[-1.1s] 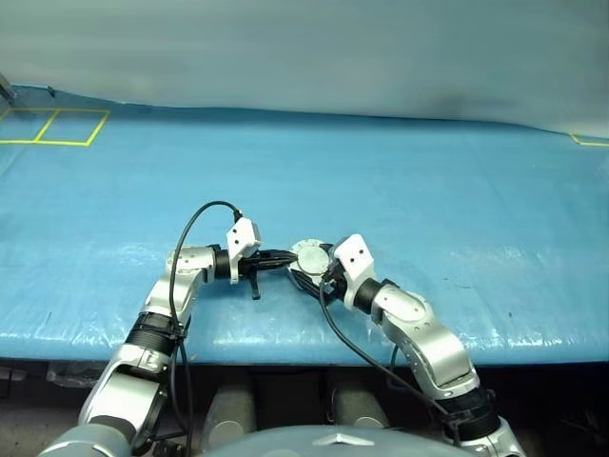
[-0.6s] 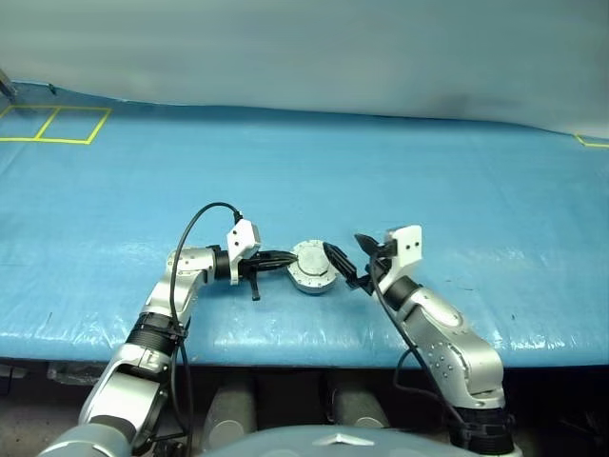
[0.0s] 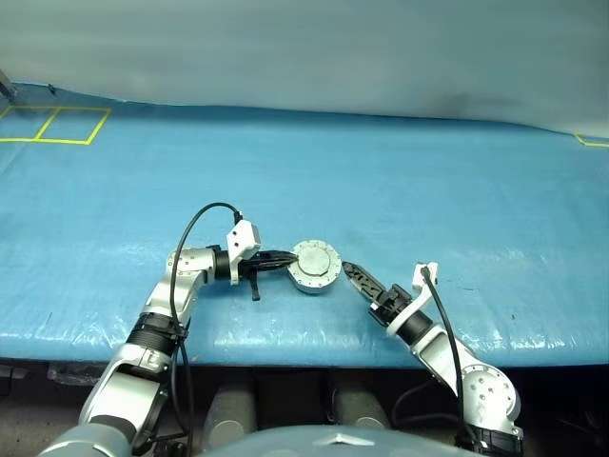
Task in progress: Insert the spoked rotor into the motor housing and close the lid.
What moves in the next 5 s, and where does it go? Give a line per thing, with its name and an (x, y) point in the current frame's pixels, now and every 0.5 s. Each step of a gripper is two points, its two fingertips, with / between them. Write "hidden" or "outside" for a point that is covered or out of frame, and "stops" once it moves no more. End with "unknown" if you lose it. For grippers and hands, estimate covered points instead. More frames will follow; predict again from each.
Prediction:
round silver motor housing with lid: (313, 266) (312, 266) (312, 265) (310, 263) (311, 258) (314, 242) (318, 225) (316, 217) (306, 222) (300, 227) (291, 225)
left gripper: (298, 257)/(292, 263) (298, 256)/(292, 262) (296, 256)/(292, 262) (294, 254)/(289, 260) (294, 246)/(290, 254) (296, 235)/(292, 243) (299, 224)/(294, 233) (302, 216)/(298, 226) (311, 213)/(305, 225) (311, 211)/(305, 224) (299, 209)/(294, 223)
right gripper: (343, 262)/(346, 271) (328, 262)/(333, 276) (326, 265)/(330, 276) (327, 265)/(331, 276) (328, 261)/(332, 271) (334, 242)/(336, 253) (339, 223)/(341, 235) (339, 213)/(340, 225) (329, 217)/(331, 229) (323, 219)/(326, 234) (320, 224)/(327, 238)

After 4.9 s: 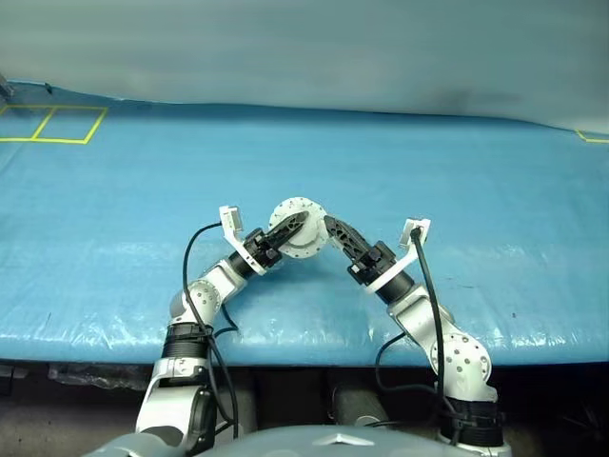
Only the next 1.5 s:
round silver motor housing with lid: (299, 228) (258, 212) (222, 200) (207, 201)
left gripper: (308, 212)/(303, 226) (264, 196)/(261, 210) (225, 183)/(222, 201) (203, 177)/(203, 197)
right gripper: (324, 216)/(328, 237) (304, 253)/(321, 244) stops

